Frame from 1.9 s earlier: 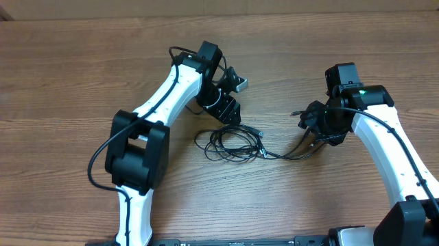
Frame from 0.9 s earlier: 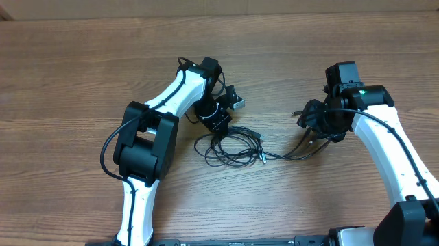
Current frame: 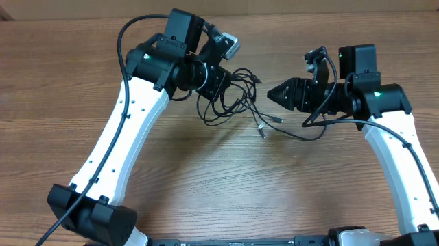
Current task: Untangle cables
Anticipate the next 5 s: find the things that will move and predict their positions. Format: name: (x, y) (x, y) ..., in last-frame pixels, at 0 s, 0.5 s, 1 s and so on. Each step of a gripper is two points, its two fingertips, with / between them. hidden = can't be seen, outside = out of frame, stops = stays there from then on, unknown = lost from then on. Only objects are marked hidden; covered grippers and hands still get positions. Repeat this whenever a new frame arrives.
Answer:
black cable with small plugs: (240, 105) (235, 101) (236, 105) (237, 115) (238, 129) (240, 135) (245, 119) (258, 125) (250, 125) (242, 124) (237, 122)
thick black cable with silver plugs: (248, 103) (244, 101) (256, 112) (259, 122) (253, 129) (256, 135) (257, 118) (268, 119) (257, 119) (247, 119) (242, 117)
thin black cable with white tag: (233, 106) (230, 104) (244, 114) (246, 124) (237, 134) (239, 139) (247, 128) (257, 136) (248, 133) (240, 131) (234, 128)
robot's left gripper: (228, 83)/(228, 83) (226, 80)/(226, 81) (184, 73)/(184, 73) (178, 86)/(188, 87) (212, 96)/(227, 99) (231, 121)/(238, 123) (229, 105)/(229, 105) (198, 60)/(198, 60) (205, 73)/(207, 74) (220, 84)/(235, 94) (221, 107)/(231, 123)
robot's right gripper: (270, 98)/(284, 99) (238, 101)/(252, 107) (272, 117)/(279, 121) (259, 120)/(259, 120) (250, 119)/(250, 119) (251, 120)/(251, 120) (296, 134)/(296, 134) (306, 138)/(306, 138) (265, 124)/(265, 124) (256, 100)/(256, 100) (257, 104)/(257, 104)

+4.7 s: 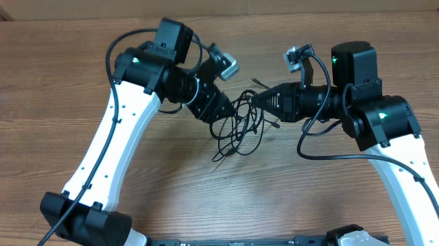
black cable with small plugs: (239, 124) (236, 121) (232, 117) (233, 119) (233, 122) (227, 127) (223, 131) (221, 133) (220, 129) (220, 128) (222, 119)
thick black cable with silver plugs: (243, 119) (241, 115) (240, 112) (240, 112) (239, 112) (234, 114) (229, 116) (229, 118) (228, 114) (228, 113) (228, 106)
thin black cable with white tag: (237, 130) (232, 127) (227, 124) (229, 126) (231, 130) (227, 135) (223, 139) (222, 141) (221, 136) (220, 134) (221, 126)
robot's left gripper: (222, 99)/(234, 112) (224, 106)/(233, 123) (221, 109)/(221, 109) (181, 108)/(182, 108) (184, 106)/(184, 106) (180, 109)/(185, 110) (200, 117)/(209, 119) (228, 128)/(237, 134) (222, 127)/(231, 135) (221, 109)/(230, 117) (224, 119)/(224, 119)
robot's right gripper: (256, 101)/(256, 101) (257, 105)/(257, 105) (258, 105)/(258, 105) (270, 109)/(270, 109) (298, 131)/(300, 131) (283, 139)/(300, 142) (261, 123)/(280, 124) (272, 120)/(290, 123) stops

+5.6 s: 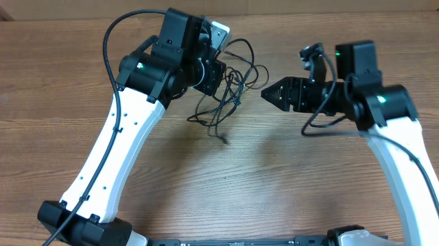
black cable with small plugs: (226, 94) (225, 94) (225, 94) (233, 102) (249, 123) (238, 103) (237, 100) (239, 104) (241, 107) (252, 111) (258, 122)
thick black cable with silver plugs: (228, 83) (227, 83) (227, 85) (242, 103) (257, 117) (242, 93) (239, 90) (242, 94) (244, 98) (256, 103) (261, 116)
thin black cable with white tag: (223, 103) (222, 104) (225, 105) (230, 118) (243, 131) (235, 110) (234, 108) (236, 113) (238, 116) (247, 121) (253, 128)
robot's left gripper: (218, 71)/(218, 71) (219, 71)/(219, 71) (219, 71)/(219, 72) (211, 68)/(211, 68) (131, 35)/(131, 35) (166, 57)/(169, 58) (218, 73)/(228, 79) (235, 75)/(244, 82) (241, 72)/(250, 82) (214, 68)/(228, 73) (179, 54)/(198, 57)
robot's right gripper: (265, 97)/(282, 98) (242, 97)/(258, 103) (237, 85)/(252, 92) (253, 113)/(258, 115) (289, 121)/(289, 121) (257, 88)/(257, 88) (250, 83)/(250, 83) (253, 88)/(253, 88) (255, 89)/(255, 89) (264, 96)/(264, 96) (277, 102)/(277, 102)

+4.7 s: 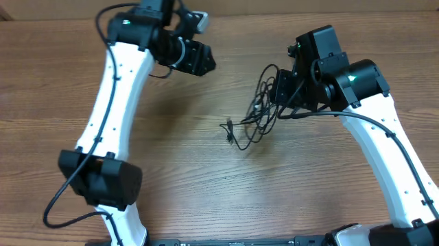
black cable with small plugs: (259, 113) (257, 128) (238, 131) (222, 134) (222, 135) (222, 136) (222, 138) (207, 92) (198, 85) (193, 74) (187, 85)
thick black cable with silver plugs: (263, 107) (261, 123) (245, 126) (232, 129) (232, 129) (231, 130) (232, 131) (213, 87) (205, 78) (186, 105) (184, 111)
thin black cable with white tag: (252, 123) (254, 132) (237, 134) (224, 135) (224, 136) (224, 137) (225, 139) (205, 95) (198, 94) (198, 79) (195, 89)
robot's left gripper: (198, 62)/(215, 66) (179, 56)/(197, 59) (185, 62)/(205, 66) (219, 99)/(234, 103) (205, 107)/(218, 112) (202, 122)/(212, 126) (211, 127)/(212, 127) (212, 69)/(212, 69) (207, 34)/(207, 34) outside outside
robot's right gripper: (276, 97)/(276, 97) (257, 108)/(260, 108) (261, 88)/(280, 93) (302, 82)/(322, 91) (302, 83)/(322, 91) (302, 83)/(322, 92) (302, 83)/(322, 92) (296, 84)/(316, 92) (275, 82)/(292, 87) (265, 80)/(283, 83) (250, 79)/(269, 83)

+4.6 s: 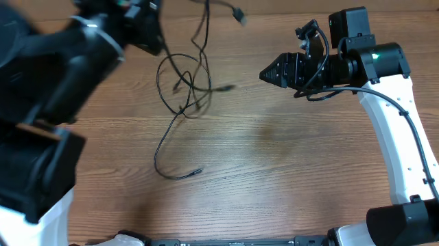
black cable with small plugs: (192, 72) (186, 88) (179, 105) (173, 122) (172, 123) (172, 125) (172, 127) (173, 127) (173, 128) (174, 128) (171, 101)
thin black cable with white tag: (198, 77) (194, 92) (190, 108) (187, 123) stops
robot's left gripper: outside outside outside (203, 62)/(212, 64) (175, 61)/(187, 62) (159, 73)/(171, 74) (174, 85)/(188, 88) (200, 118)/(217, 129) (201, 113)/(214, 123) (205, 120)/(205, 120) (186, 46)/(186, 46)
robot's right gripper: (264, 79)/(283, 82) (243, 83)/(262, 87) (269, 79)/(288, 87) (279, 83)/(300, 91) (281, 86)/(304, 93) stops

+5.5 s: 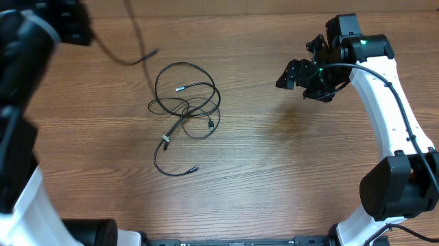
black cable with small plugs: (144, 68) (26, 63) (38, 72) (27, 98) (29, 106) stops
robot's left gripper: outside outside outside outside outside outside/(18, 15) (129, 67)/(153, 66) (178, 108)/(198, 109) (174, 122)/(191, 121) (179, 136)/(185, 135) (183, 130)/(184, 130)

